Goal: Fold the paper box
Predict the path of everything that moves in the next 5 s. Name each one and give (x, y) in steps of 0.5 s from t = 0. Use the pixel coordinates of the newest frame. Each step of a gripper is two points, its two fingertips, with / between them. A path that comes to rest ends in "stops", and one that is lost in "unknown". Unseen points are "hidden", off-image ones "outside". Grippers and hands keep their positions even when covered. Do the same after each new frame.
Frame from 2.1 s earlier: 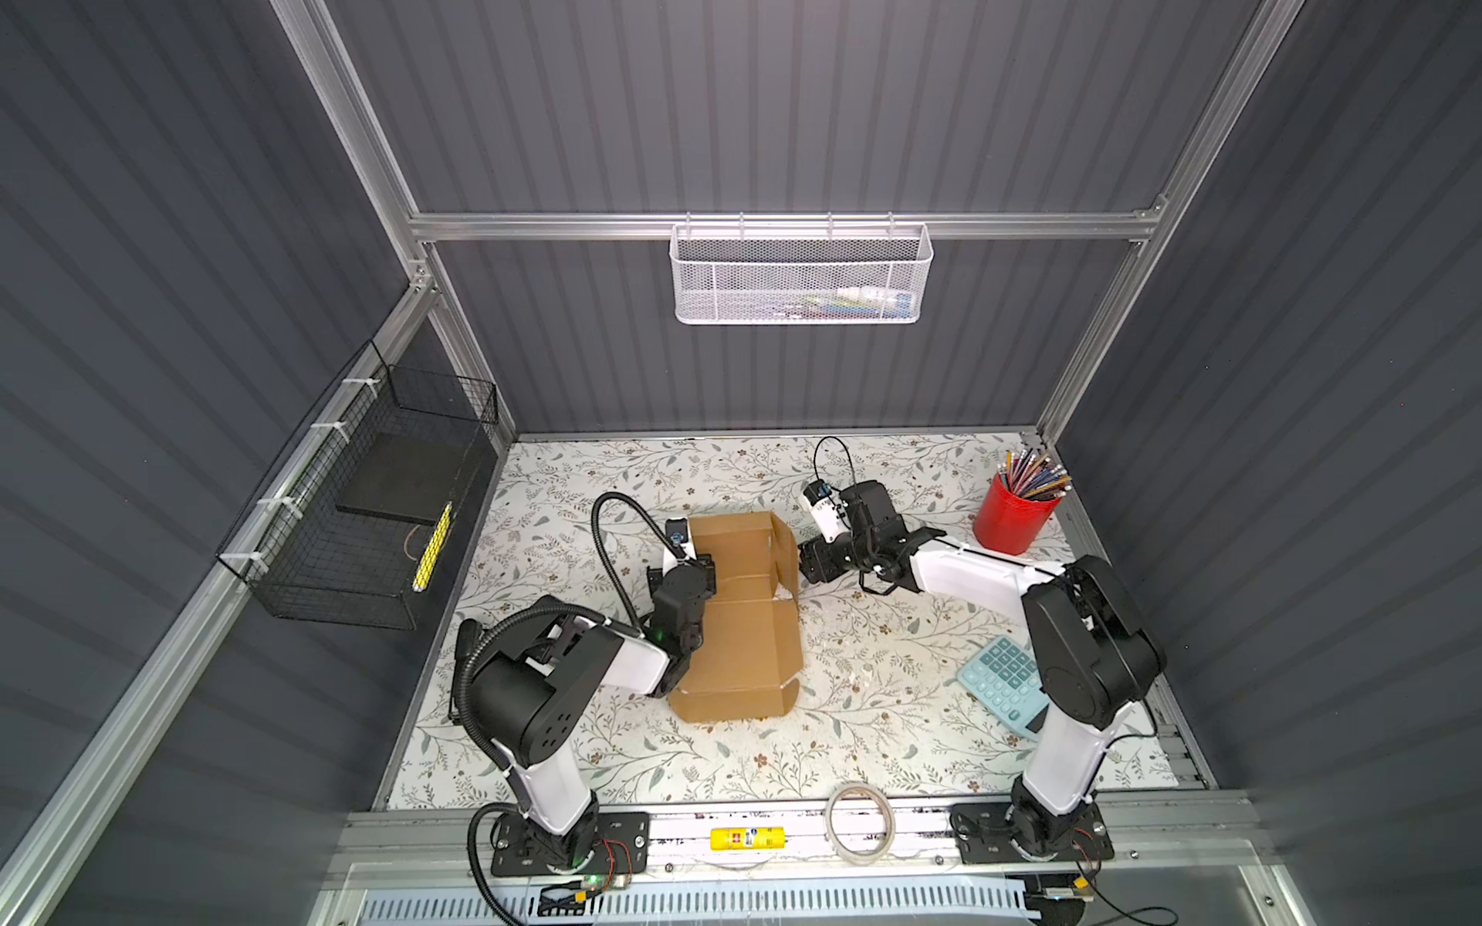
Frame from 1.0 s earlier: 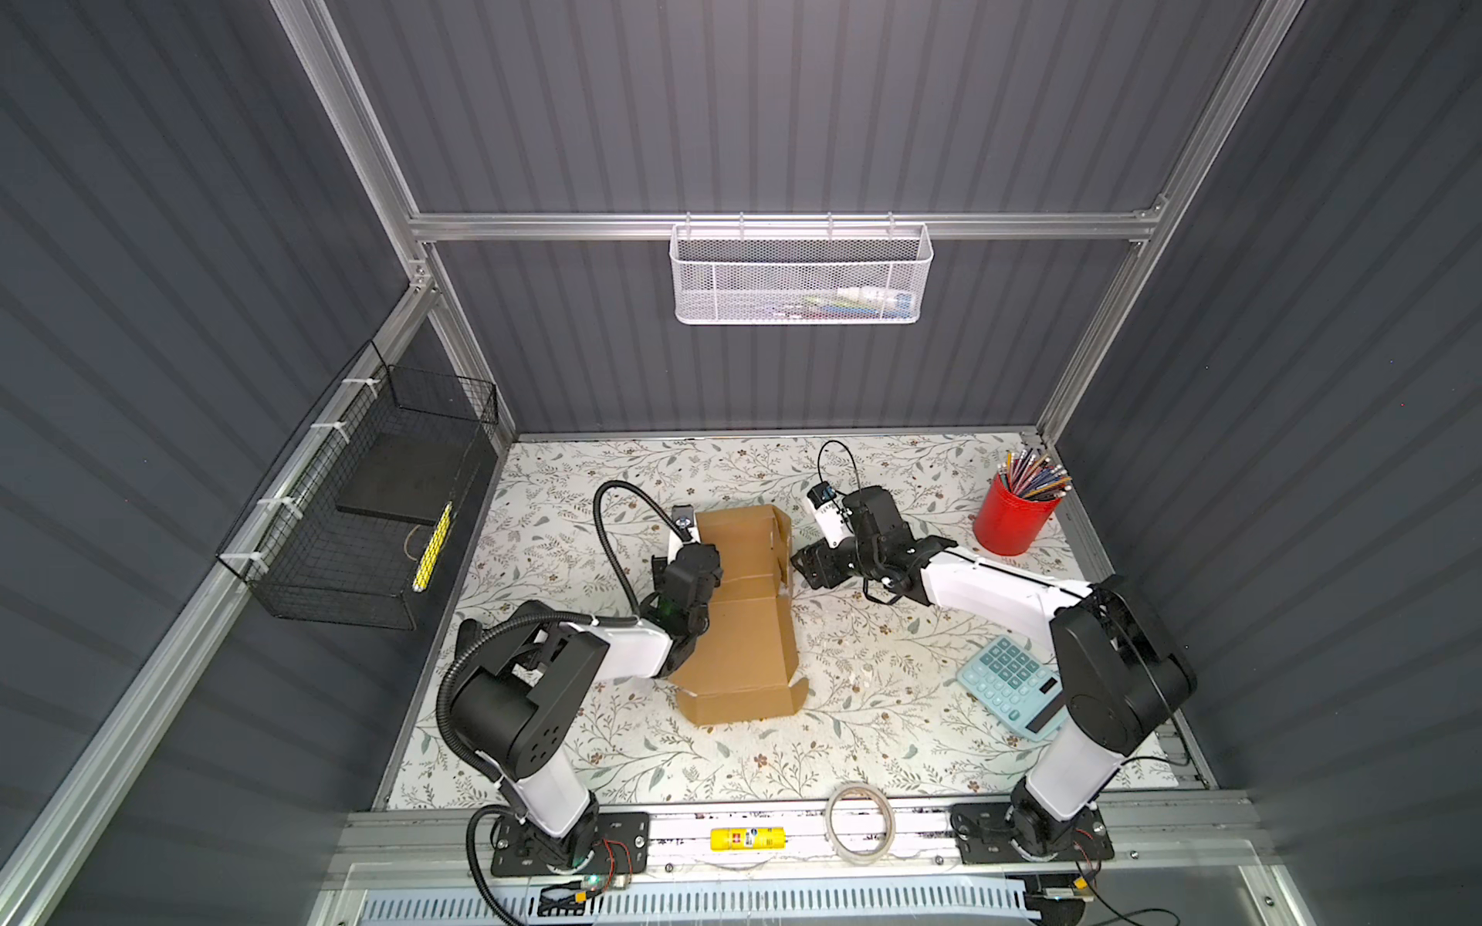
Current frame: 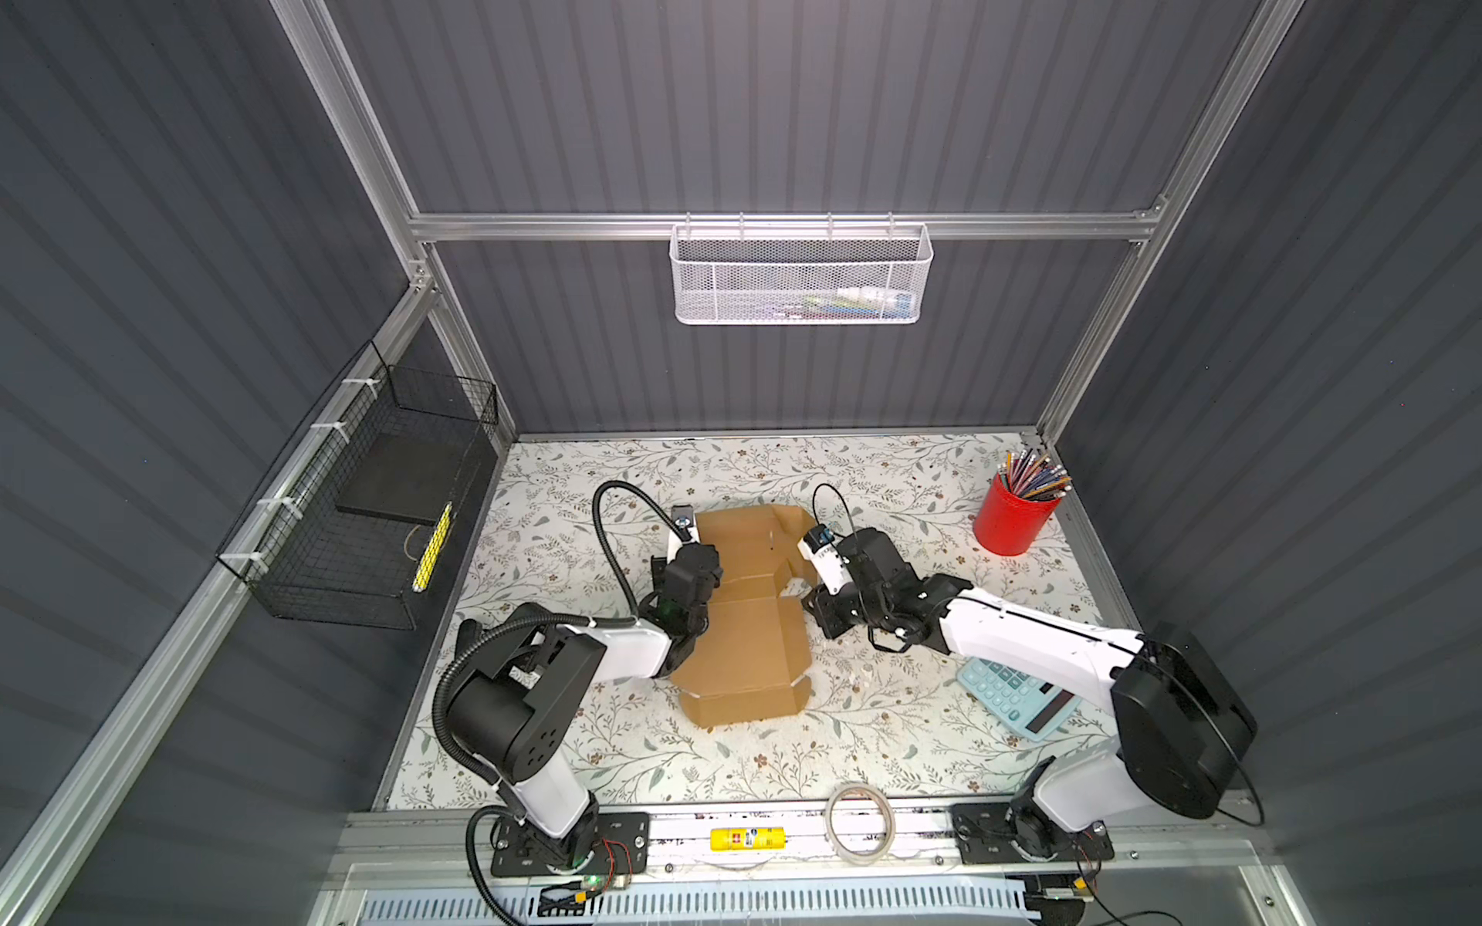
robot's right gripper: (802, 601)/(809, 597) (800, 626)/(802, 625) (800, 632)/(802, 630) (840, 575)/(845, 573) (835, 544)/(862, 535) (817, 540)/(844, 531) (797, 544)/(824, 533) (790, 549)/(816, 536) (781, 560)/(807, 545) (776, 555)/(802, 541) (764, 553)/(788, 539)

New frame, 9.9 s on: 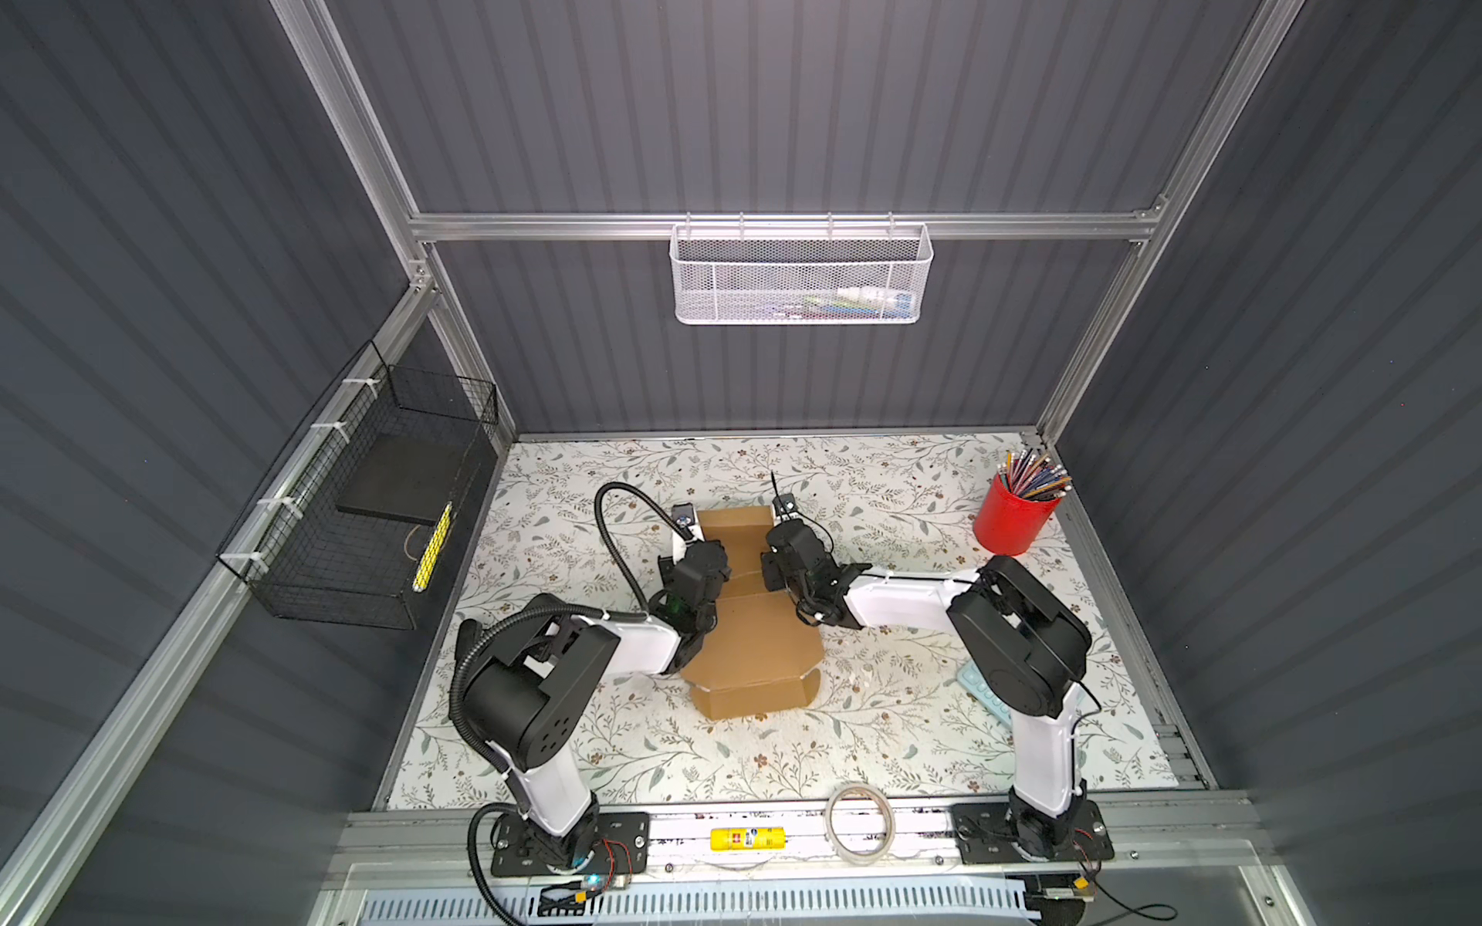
robot's right gripper: (774, 546)/(778, 545) (777, 545)/(782, 544) (772, 539)/(790, 533) (770, 533)/(791, 526) (766, 520)/(783, 514) (769, 519)/(774, 516) (772, 518)/(774, 517) (766, 523)/(781, 518) (763, 517)/(783, 510) stops

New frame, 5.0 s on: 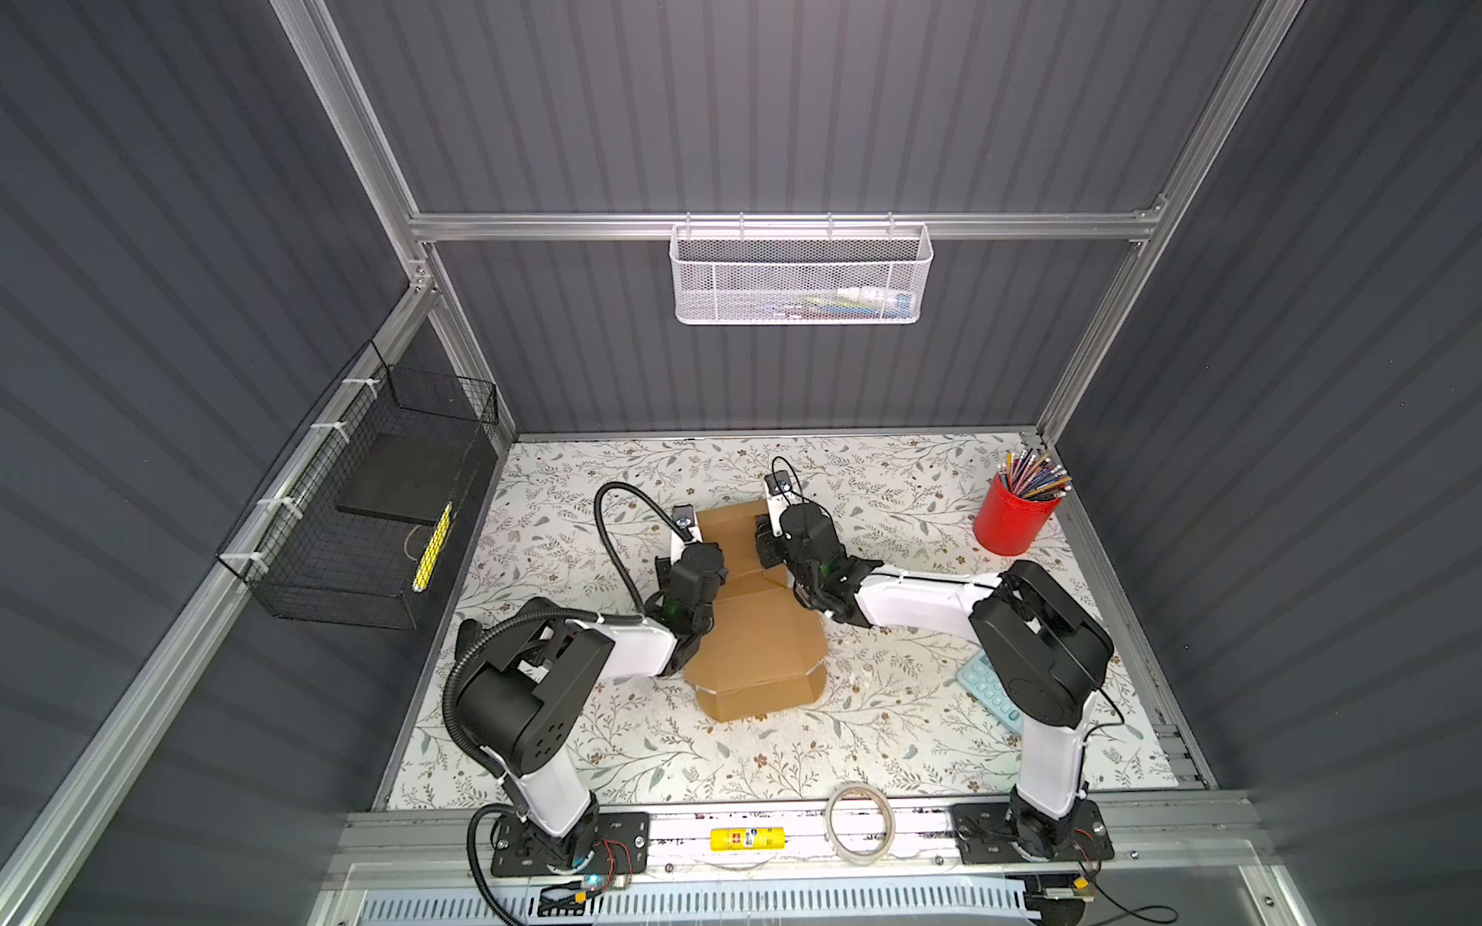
robot's right gripper: (757, 512)/(775, 505) (766, 511)/(775, 507) (774, 509)/(777, 508) (773, 509)/(782, 506) (771, 517)/(783, 513) (771, 524)/(781, 522) (777, 522)/(780, 521) (778, 522)/(781, 521) (777, 524)/(782, 523) (773, 534)/(782, 533) (779, 538)/(781, 538)

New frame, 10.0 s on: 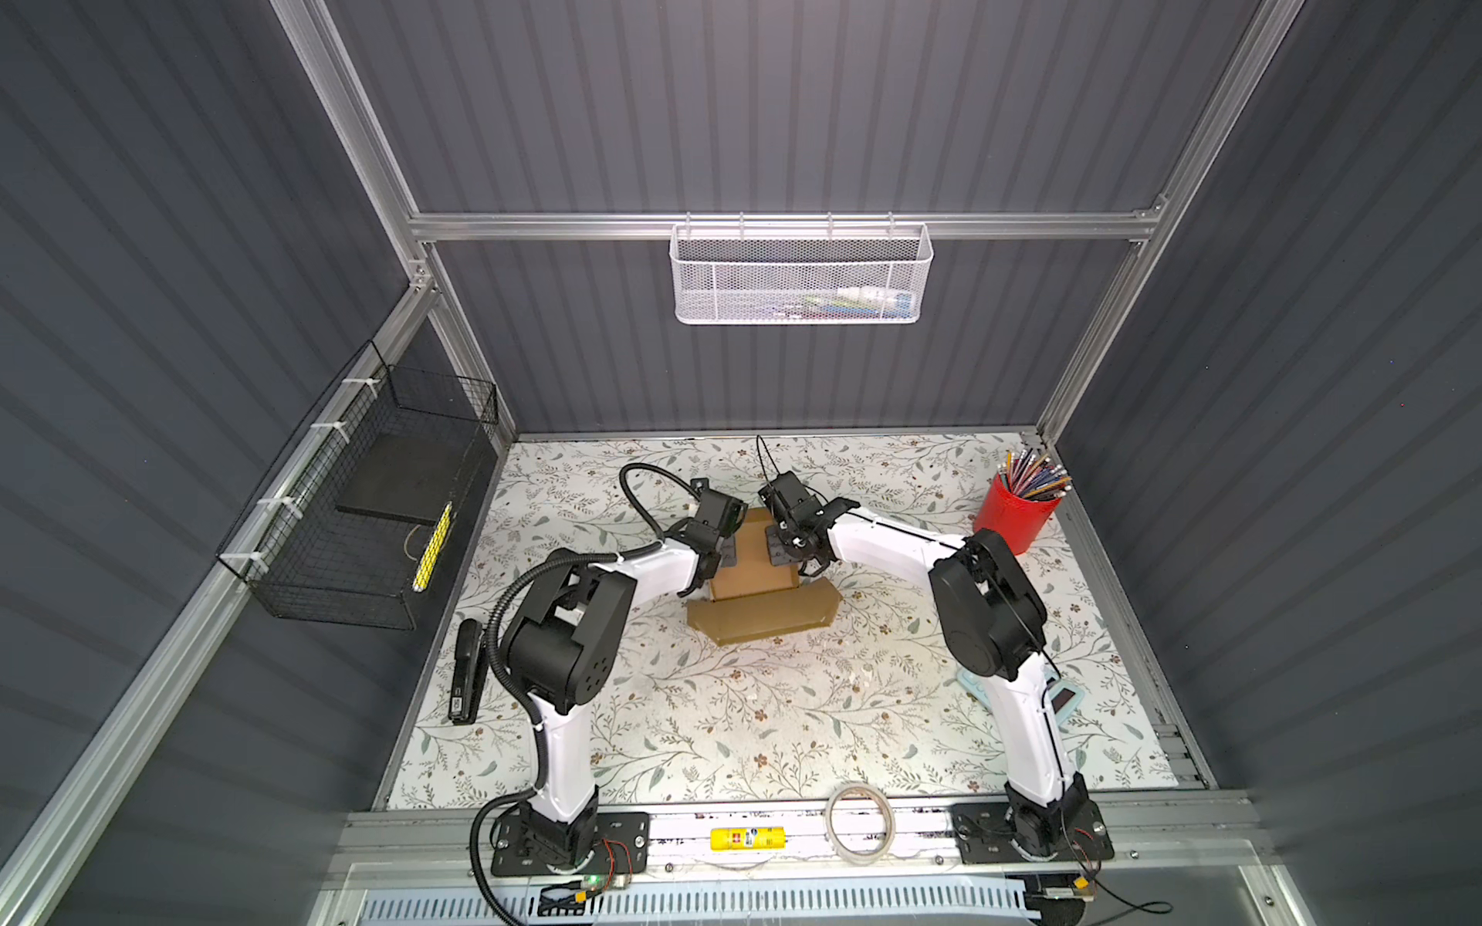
brown cardboard box: (757, 579) (752, 601) (748, 611) (748, 611) (748, 612) (748, 613) (748, 613) stops

